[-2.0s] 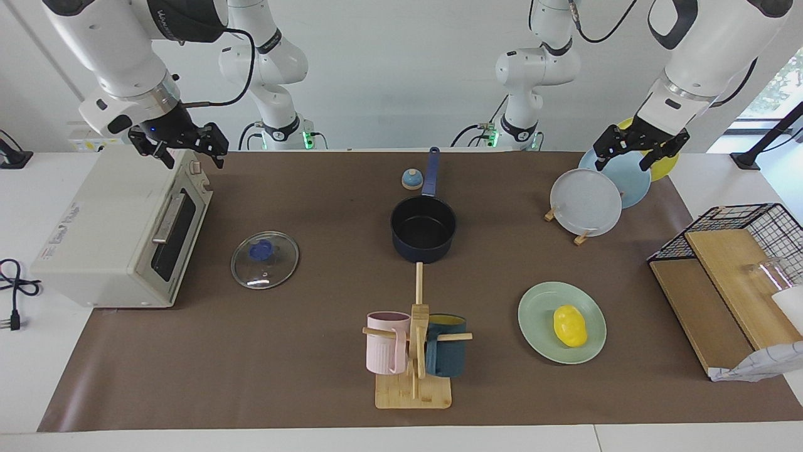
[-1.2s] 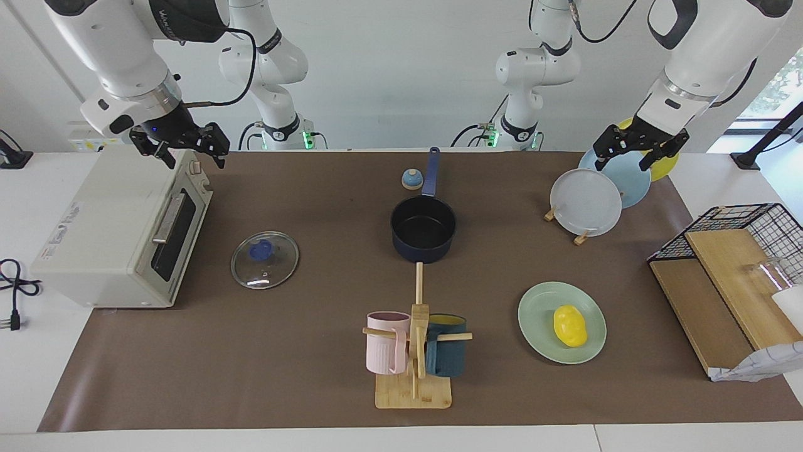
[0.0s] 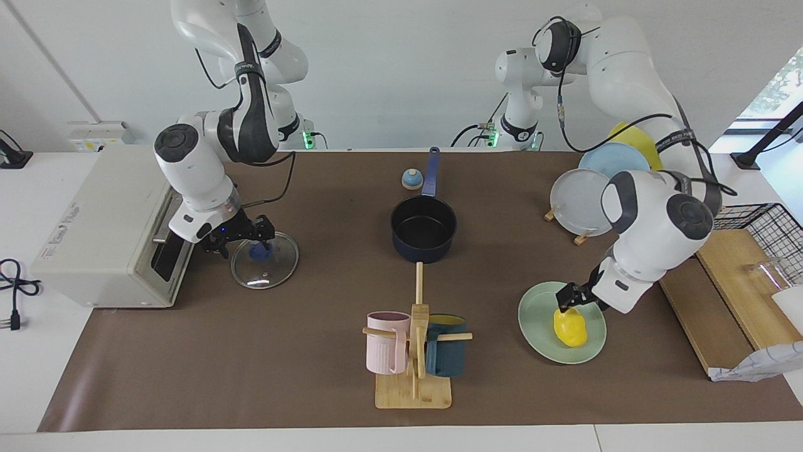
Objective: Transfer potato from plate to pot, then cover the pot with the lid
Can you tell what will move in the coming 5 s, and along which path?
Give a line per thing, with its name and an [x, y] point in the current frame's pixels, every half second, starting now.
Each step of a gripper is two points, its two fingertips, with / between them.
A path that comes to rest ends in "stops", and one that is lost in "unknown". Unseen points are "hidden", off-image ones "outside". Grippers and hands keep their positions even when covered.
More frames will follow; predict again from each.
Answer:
yellow potato: [570, 325] [570, 325] [570, 326] [567, 316] [543, 246] [484, 216] [440, 211] [429, 225] stops
glass lid with blue knob: [265, 259] [265, 259] [265, 259] [265, 259] [265, 259] [265, 259] [266, 259] [268, 258] [274, 251] [301, 241] [314, 239]
robot's left gripper: [564, 309]/[600, 307] [561, 328]/[596, 323] [559, 331]/[591, 325] [562, 330]/[584, 327] [523, 239]/[548, 235] [434, 207]/[456, 205] [420, 222]/[441, 220] [418, 228]/[439, 226] [417, 230]/[436, 228] [414, 231]/[436, 229] [419, 229]/[451, 224]
robot's right gripper: [228, 256]/[266, 248] [236, 257]/[272, 250] [245, 255]/[280, 249] [246, 255]/[280, 248] [247, 254]/[281, 248] [246, 254]/[281, 248] [249, 255]/[279, 248] [253, 255]/[276, 249] [260, 246]/[285, 239] [288, 236]/[314, 230] [296, 236]/[322, 230]

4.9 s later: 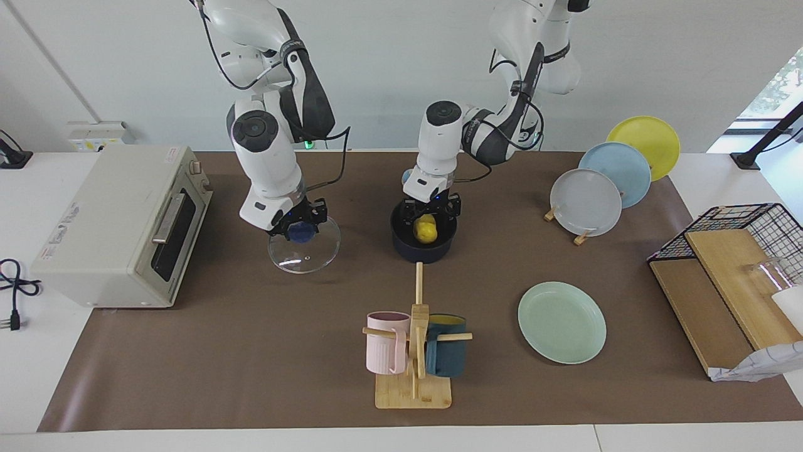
glass lid with blue knob: [304, 242] [345, 230] [412, 201] [418, 206] [422, 213] stops
robot's left gripper: [412, 229]/[444, 225] [464, 214]/[500, 208] [575, 188]/[616, 188] [590, 175]/[631, 176] [589, 164]/[630, 165] [591, 166]/[633, 167] [590, 156]/[632, 156] [593, 156]/[634, 155] [595, 156]/[636, 155] [600, 161]/[642, 159] [601, 161]/[643, 159]
robot's right gripper: [290, 238]/[315, 231] [331, 224]/[357, 219] [400, 194]/[425, 191] [409, 206]/[433, 203] [414, 211]/[438, 209] [414, 211]/[437, 209] [413, 211]/[437, 209] [414, 214]/[437, 212] [414, 214]/[437, 212] [409, 213]/[443, 210] [405, 214]/[440, 211]

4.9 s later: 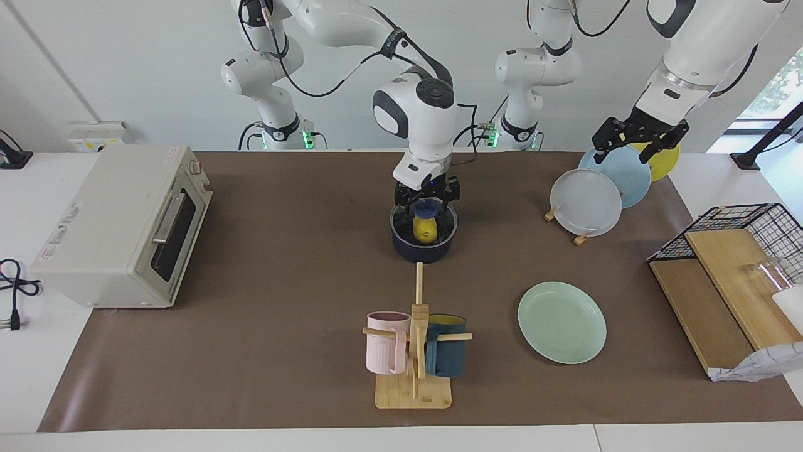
robot's right gripper: [406, 214]/[441, 211] [349, 211]/[391, 209] [243, 199]/[289, 197] [211, 175]/[257, 176] [196, 169]/[241, 170] [190, 169]/[235, 170] [183, 171]/[227, 173] [174, 170]/[218, 173] [175, 173]/[220, 176] stops

